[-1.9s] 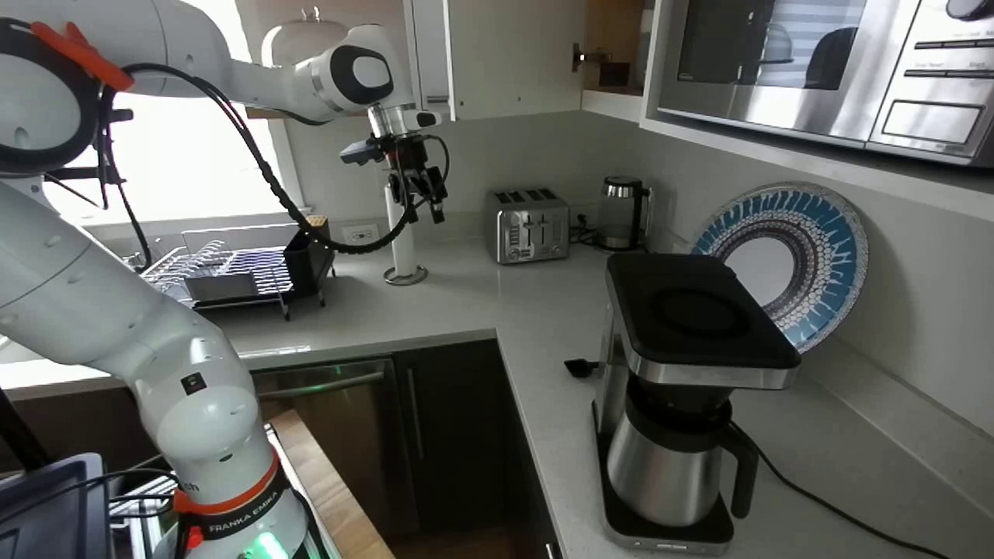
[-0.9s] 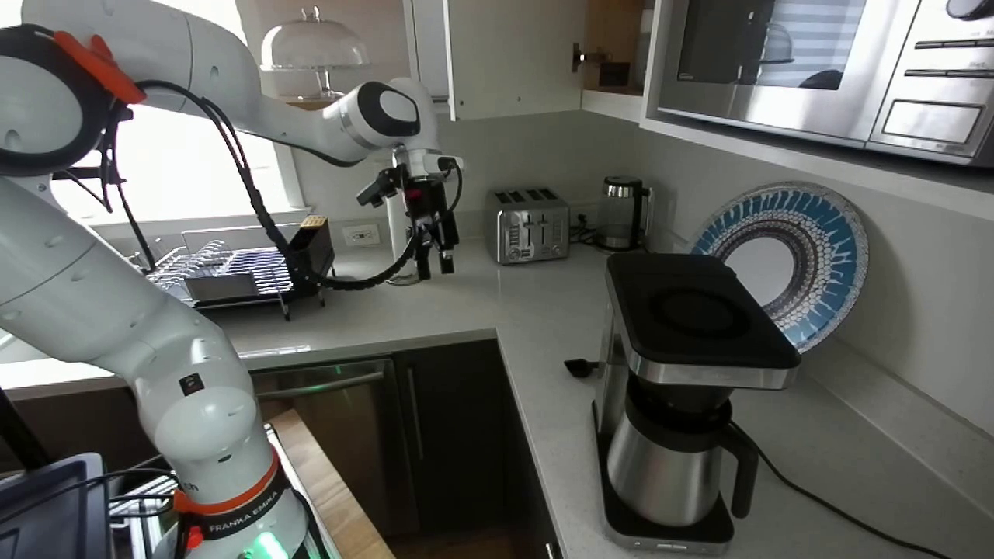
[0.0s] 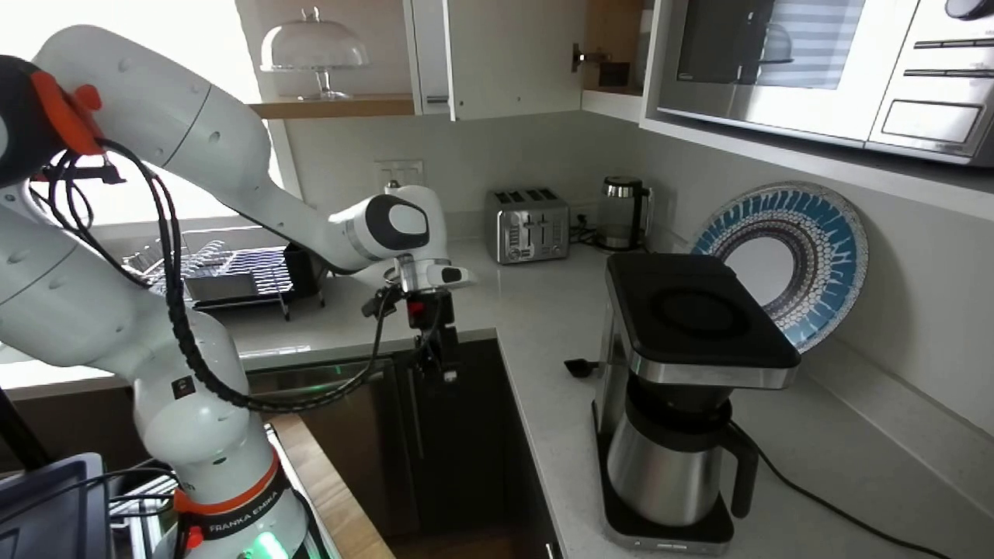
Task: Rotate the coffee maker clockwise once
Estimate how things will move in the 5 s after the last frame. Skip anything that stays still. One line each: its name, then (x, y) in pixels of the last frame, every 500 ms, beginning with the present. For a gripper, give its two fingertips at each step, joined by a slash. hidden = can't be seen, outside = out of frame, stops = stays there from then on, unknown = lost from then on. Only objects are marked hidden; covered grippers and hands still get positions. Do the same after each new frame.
gripper: (452, 395)/(434, 394) (475, 408)/(455, 404) (480, 415)/(460, 409) (514, 487)/(491, 469) (550, 538)/(521, 510) outside/(551, 533) outside/(564, 530) outside/(599, 545) outside outside outside

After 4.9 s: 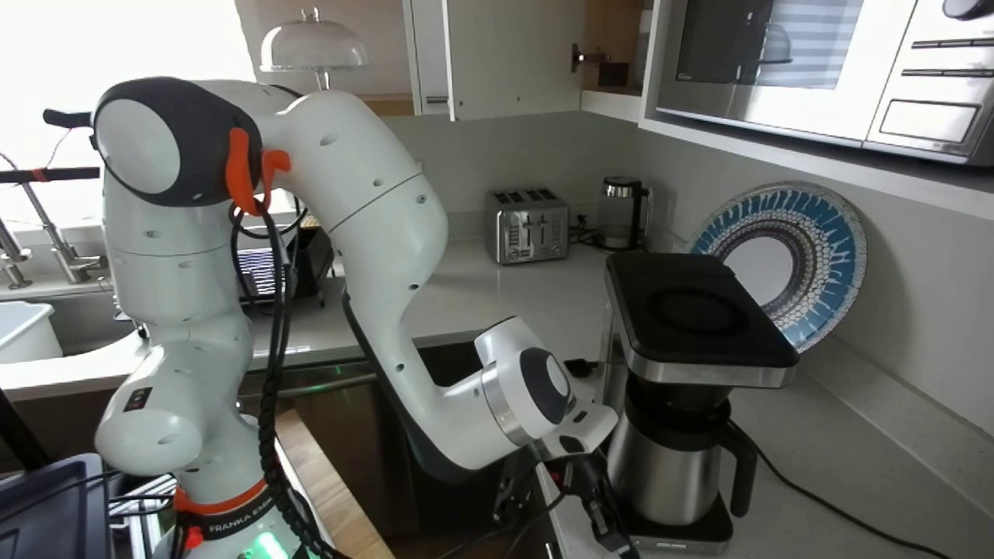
black and steel coffee maker: (685, 396) (685, 396) (683, 394) (681, 392) (679, 389) (677, 386) (673, 380) (671, 375) stops
gripper: outside (627, 551)/(627, 551) (625, 549)/(625, 549) (620, 544)/(620, 543) (617, 538)/(617, 538) (615, 532)/(615, 532) (611, 523)/(611, 523) (609, 514)/(609, 514) (608, 510)/(608, 510) stops

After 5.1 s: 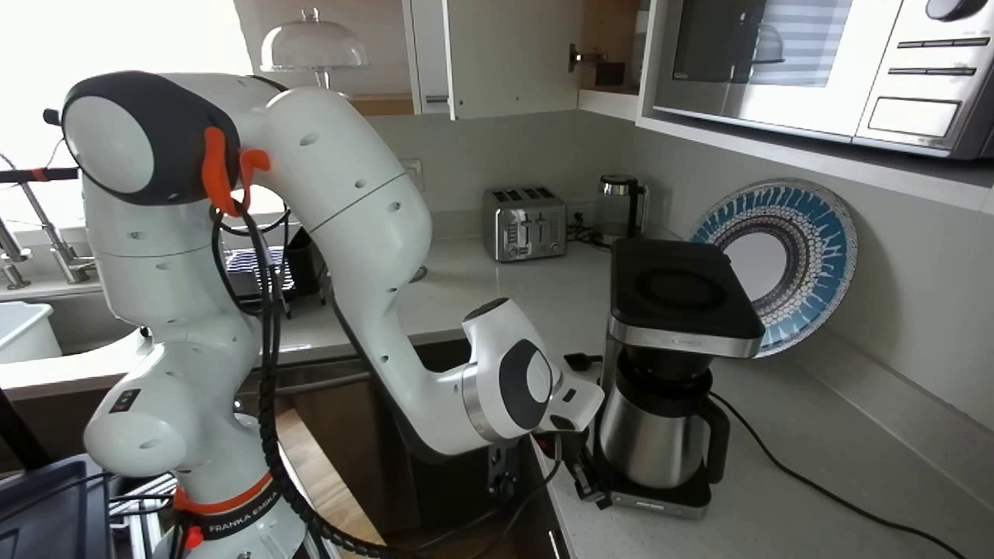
black and steel coffee maker: (668, 370) (668, 367) (668, 365) (668, 363) (667, 361) (666, 358) (664, 353) stops
gripper: (608, 504)/(607, 503) (607, 499)/(607, 499) (606, 495)/(606, 495) (606, 491)/(605, 491) (604, 486)/(604, 486) (603, 481)/(603, 480) (600, 472)/(600, 472) (598, 463)/(598, 463) stops

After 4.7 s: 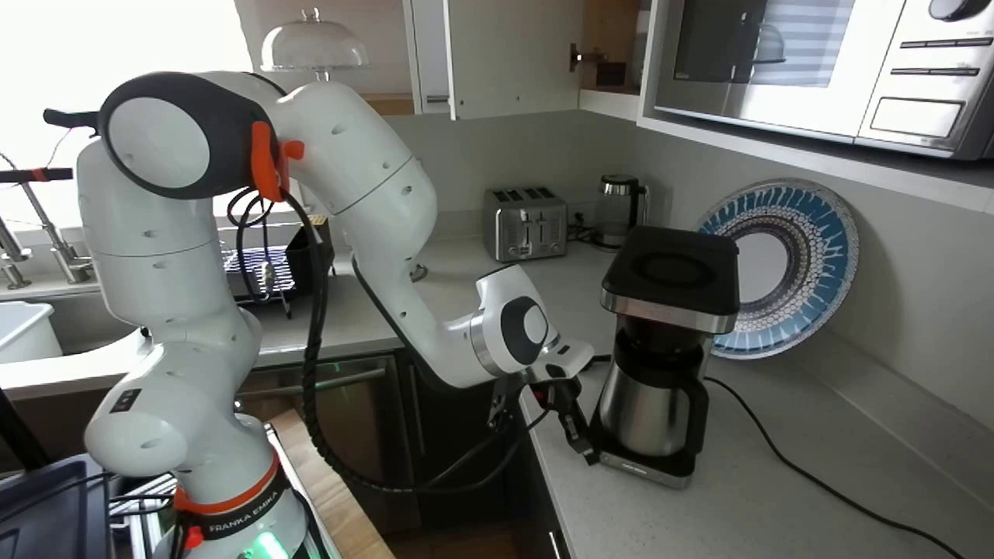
gripper: (597, 461)/(597, 461) (597, 461)/(597, 461) (596, 461)/(596, 460) (596, 459)/(596, 459) (595, 457)/(595, 456) (593, 452)/(593, 452) (591, 446)/(591, 446) (590, 440)/(590, 439) (592, 435)/(592, 435) stops

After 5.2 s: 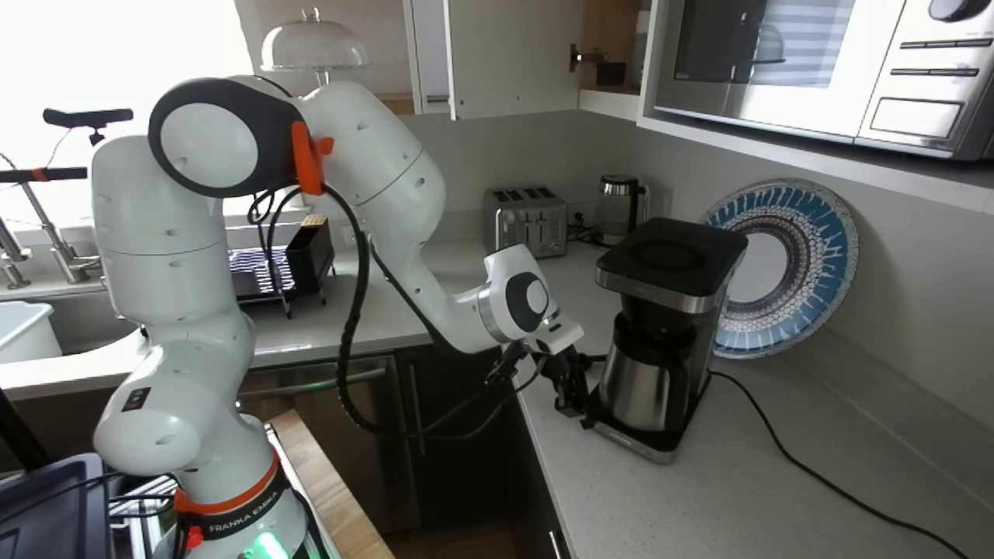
gripper: (592, 426)/(592, 426) (593, 423)/(593, 422) (594, 419)/(594, 419) (595, 416)/(595, 415) (597, 414)/(597, 414) (597, 414)/(597, 413) (598, 410)/(598, 410) (613, 388)/(613, 387) (588, 399)/(588, 399) (556, 394)/(553, 392) (529, 359)/(514, 345)

